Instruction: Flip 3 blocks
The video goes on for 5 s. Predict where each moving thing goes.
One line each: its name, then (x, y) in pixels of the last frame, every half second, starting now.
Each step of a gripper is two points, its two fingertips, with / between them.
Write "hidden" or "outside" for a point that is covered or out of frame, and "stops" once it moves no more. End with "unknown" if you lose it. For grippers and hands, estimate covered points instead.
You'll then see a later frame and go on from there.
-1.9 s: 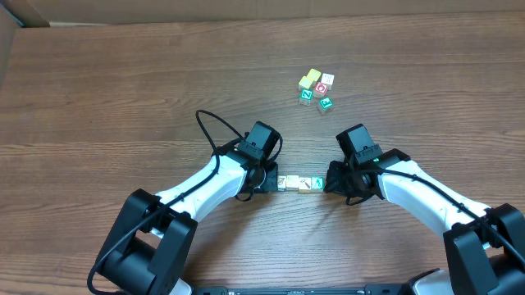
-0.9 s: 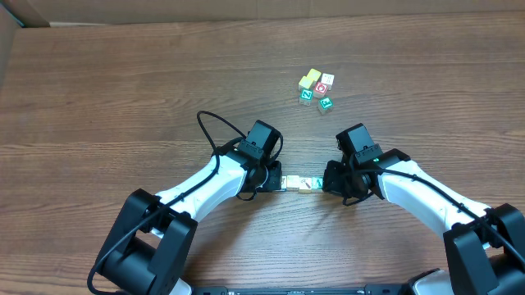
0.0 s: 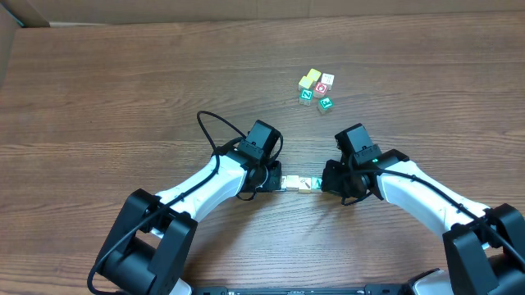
white block with round drawing: (281, 184) (281, 181) (281, 179) (278, 176) (279, 170) (279, 166) (278, 166) (278, 166) (278, 166) hidden hidden
pale yellow block: (293, 184) (292, 183) (292, 182) (288, 182) (292, 173) (294, 166) (294, 166) hidden (294, 166) hidden hidden
green V block: (317, 184) (316, 186) (315, 188) (308, 193) stops
robot's left gripper: (270, 183)/(270, 183) (270, 183)/(270, 183) (270, 178)/(270, 178) (266, 175)/(266, 175) (268, 171)/(268, 171) (253, 165)/(253, 165) (232, 156)/(232, 156) (198, 164)/(226, 152) (196, 165)/(229, 150) stops
robot's right gripper: (326, 186)/(326, 186) (325, 188)/(325, 188) (324, 191)/(324, 191) (317, 198)/(317, 198) (309, 206)/(309, 206) (320, 221)/(320, 221) (299, 170)/(310, 173) (280, 169)/(298, 167) (269, 153)/(286, 149) (267, 162)/(282, 157) (266, 159)/(283, 154)

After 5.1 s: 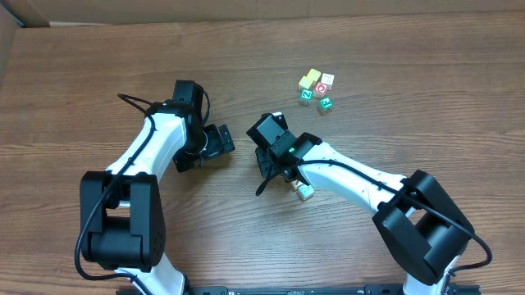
robot's right gripper: (267, 159)/(283, 154) (268, 160)/(283, 156) (272, 164)/(285, 160) (272, 164)/(282, 161) (270, 165)/(284, 161) (270, 164)/(281, 161) (274, 143)/(285, 140) (291, 145)/(302, 143) (288, 147)/(299, 145) (291, 151)/(301, 150) (286, 153)/(303, 152)

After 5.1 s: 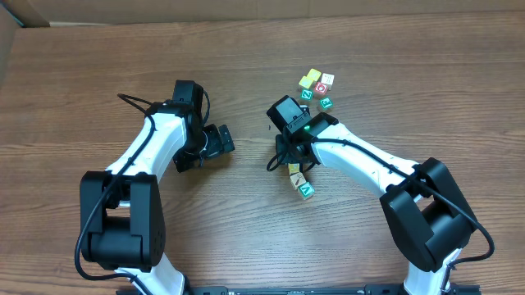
robot's right gripper: (285, 153)/(303, 152) (282, 150)/(302, 148) (287, 154)/(301, 153) (288, 157)/(307, 156) (283, 158)/(307, 155) (287, 165)/(309, 161) (287, 165)/(309, 162) (289, 164)/(311, 160) (290, 164)/(312, 160) (291, 163)/(313, 159) (289, 170)/(313, 166)

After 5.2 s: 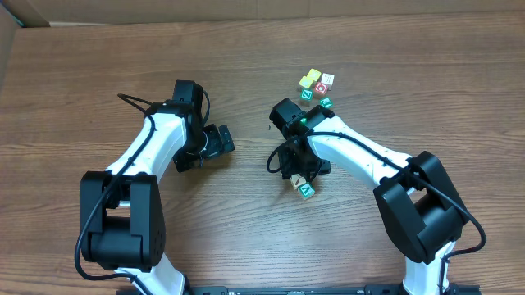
robot's right gripper: (290, 174)/(314, 171) (289, 175)/(313, 170) (292, 173)/(317, 168) (293, 172)/(318, 167) (290, 174)/(314, 169) (295, 189)/(321, 183) (286, 191)/(312, 186) (287, 193)/(315, 189) (283, 195)/(312, 192) (286, 191)/(313, 187) (296, 141)/(329, 142)

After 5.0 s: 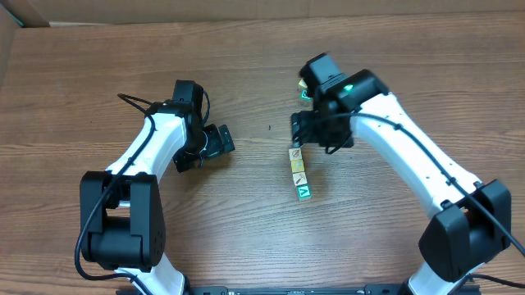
robot's left gripper: (196, 165)/(230, 150) (196, 165)/(230, 150) (196, 165)/(230, 150) (198, 151)/(230, 135) (198, 152)/(230, 135) (218, 146)/(223, 143) (230, 154)/(230, 154) (246, 117)/(246, 117) (288, 116)/(288, 116) (291, 119)/(291, 119) (295, 130)/(295, 130)
robot's right gripper: (296, 141)/(329, 142) (350, 141)/(350, 141) (328, 134)/(366, 140) (327, 134)/(366, 140) (327, 133)/(366, 140) (327, 133)/(366, 140) (337, 159)/(337, 160) (330, 182)/(330, 182) (322, 205)/(322, 205) (304, 214)/(304, 214) (310, 212)/(310, 212)

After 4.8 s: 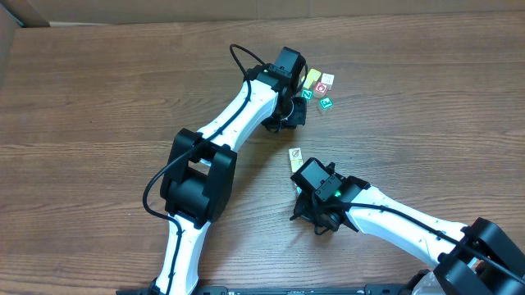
robot's left gripper: (294, 124)/(294, 124) (295, 131)/(295, 131) (294, 133)/(294, 133) (294, 133)/(294, 133) (293, 134)/(293, 134) (293, 135)/(293, 135) (293, 135)/(293, 135) (293, 135)/(293, 135) (296, 138)/(296, 138) (297, 138)/(297, 138) (293, 130)/(293, 130)
robot's right gripper: (308, 213)/(308, 213) (309, 204)/(309, 204) (311, 203)/(311, 203) (307, 203)/(307, 204) (298, 206)/(298, 206) (303, 208)/(303, 208) (304, 209)/(304, 209) (306, 205)/(306, 205) (304, 202)/(304, 202) stops

